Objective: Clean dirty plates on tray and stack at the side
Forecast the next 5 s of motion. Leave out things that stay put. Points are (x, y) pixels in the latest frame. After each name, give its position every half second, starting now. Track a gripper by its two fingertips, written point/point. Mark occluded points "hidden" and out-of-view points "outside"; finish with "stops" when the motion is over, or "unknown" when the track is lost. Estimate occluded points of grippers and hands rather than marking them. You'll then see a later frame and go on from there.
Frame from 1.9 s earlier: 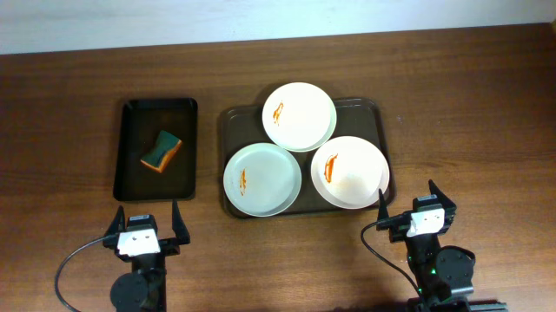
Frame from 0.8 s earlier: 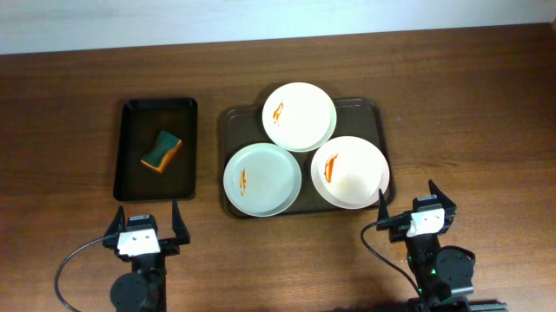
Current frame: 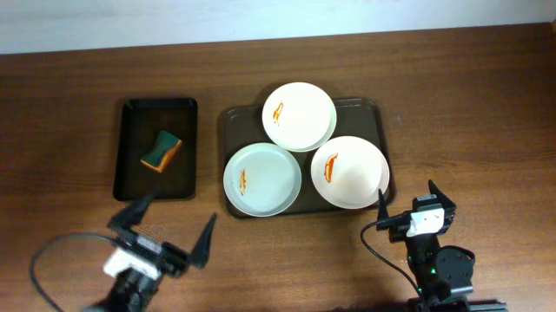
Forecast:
green and orange sponge: (162, 152) hidden hidden (162, 152) (167, 152) (167, 152) (164, 150) (162, 149) (160, 150) (157, 146) (152, 140)
robot's left gripper: (154, 180)/(209, 207) (166, 168)/(205, 164) (152, 140)/(183, 145) (141, 154)/(166, 161) (164, 162)/(164, 162) (154, 155)/(175, 162) (161, 143)/(173, 147) (157, 127)/(184, 137) (170, 139)/(173, 140) (146, 140)/(179, 143) (156, 152)/(156, 152)

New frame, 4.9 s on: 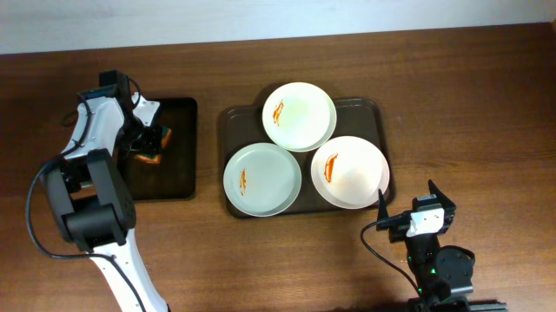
green and orange sponge: (154, 146) (145, 117) (162, 139) (195, 155) (227, 172) (260, 188) (258, 192) stops
robot's left gripper: (147, 150)/(161, 152) (148, 122)/(148, 122) (166, 146)/(166, 146) (161, 155)/(161, 155) (207, 132)/(207, 132) (252, 194)/(272, 192) (244, 195)/(281, 191) (244, 195)/(281, 191) (250, 188)/(286, 182) (172, 94)/(221, 91) (142, 115)/(191, 107)
robot's right gripper: (381, 191)/(428, 182) (381, 191)/(428, 182) (381, 191)/(428, 182) (381, 191)/(428, 182) (381, 191)/(428, 182) (381, 192)/(428, 182) (381, 192)/(428, 182) (381, 192)/(427, 182) (367, 195)/(411, 178) (373, 191)/(424, 160) (336, 124)/(334, 74)

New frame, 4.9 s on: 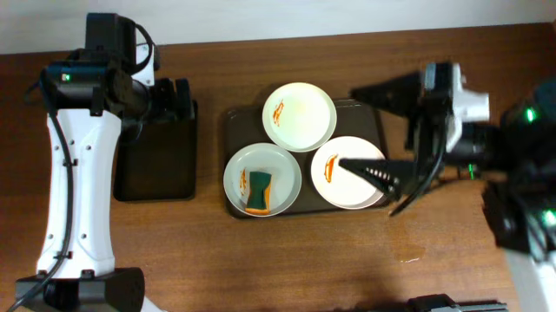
robot's left gripper: (142, 115)/(191, 106) (142, 114)/(191, 105) (142, 112)/(191, 103) (142, 116)/(191, 107) (142, 116)/(191, 107) (142, 121)/(191, 112) (163, 149)/(207, 146) (178, 147)/(219, 147) (221, 162)/(249, 163) (239, 177)/(267, 177) (247, 181)/(270, 183)
robot's right gripper: (340, 157)/(346, 92) (340, 95)/(371, 102) (342, 99)/(361, 102) (294, 164)/(312, 159) (295, 172)/(312, 168) (298, 181)/(307, 179) (302, 183)/(302, 183) (297, 177)/(297, 177) stops

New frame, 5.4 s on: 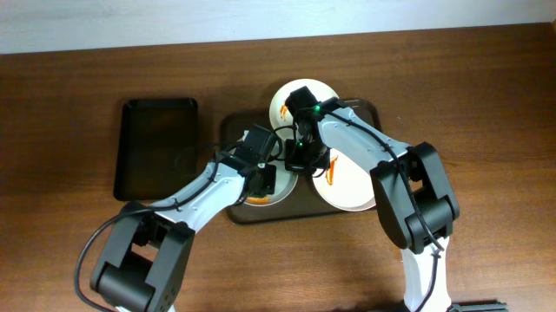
green and orange sponge: (258, 184) hidden hidden (246, 157) hidden hidden (208, 116) (172, 161) stops
pale blue plate: (260, 170) (260, 170) (261, 170) (261, 172) (261, 172) (261, 173) (261, 174) (261, 174) (285, 148) hidden hidden
robot's left gripper: (255, 180)/(262, 181) (263, 176)/(263, 176) (227, 168)/(227, 168) (249, 155)/(249, 155) (263, 185)/(263, 185) (227, 174)/(227, 174) (198, 115)/(198, 115) (164, 161)/(179, 158) (127, 119)/(170, 109) stops
robot's right gripper: (296, 174)/(297, 174) (297, 175)/(297, 175) (297, 175)/(297, 175) (298, 178)/(298, 178) (298, 177)/(298, 177) (298, 179)/(298, 179) (299, 181)/(300, 181) (298, 178)/(298, 179) (319, 142)/(320, 142) (313, 126)/(313, 126) (317, 128)/(317, 128)

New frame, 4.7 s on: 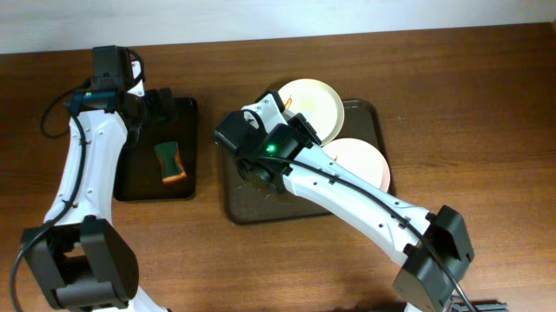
cream plate: (307, 114) (307, 114) (307, 114) (307, 114) (307, 114) (305, 114) (296, 116) (269, 156) (265, 166) stops
robot's left gripper: (128, 119)/(170, 109) (128, 119)/(170, 109) (128, 119)/(170, 109) (128, 119)/(170, 109) (128, 119)/(170, 109) (128, 119)/(170, 109) (128, 119)/(170, 109) (128, 119)/(170, 109) (130, 125)/(172, 115) (157, 171)/(181, 165) (156, 159)/(183, 152)
robot's right gripper: (308, 127)/(308, 127) (351, 116)/(351, 116) (496, 125)/(496, 125) (453, 121)/(465, 133) (338, 96)/(365, 97) (329, 118)/(343, 120) (328, 126)/(335, 127) (296, 160)/(296, 160) (303, 163)/(313, 163) stops

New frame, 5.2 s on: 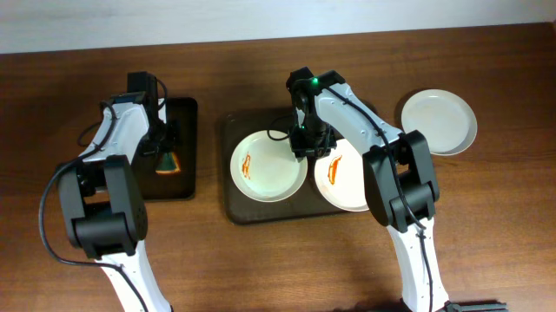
green and orange sponge: (168, 157) (169, 161) (168, 156) (152, 120) (162, 111) (221, 142) (260, 161) (260, 168) (238, 151) (245, 167) (245, 168)
robot's left gripper: (169, 149)/(169, 149) (166, 167)/(174, 165) (165, 155)/(174, 153) (151, 114)/(151, 114) (156, 111)/(156, 111) (249, 150)/(249, 150) (264, 160)/(264, 160) (259, 168)/(260, 167) (232, 147)/(232, 147) (246, 163)/(246, 163) (244, 164)/(245, 164)

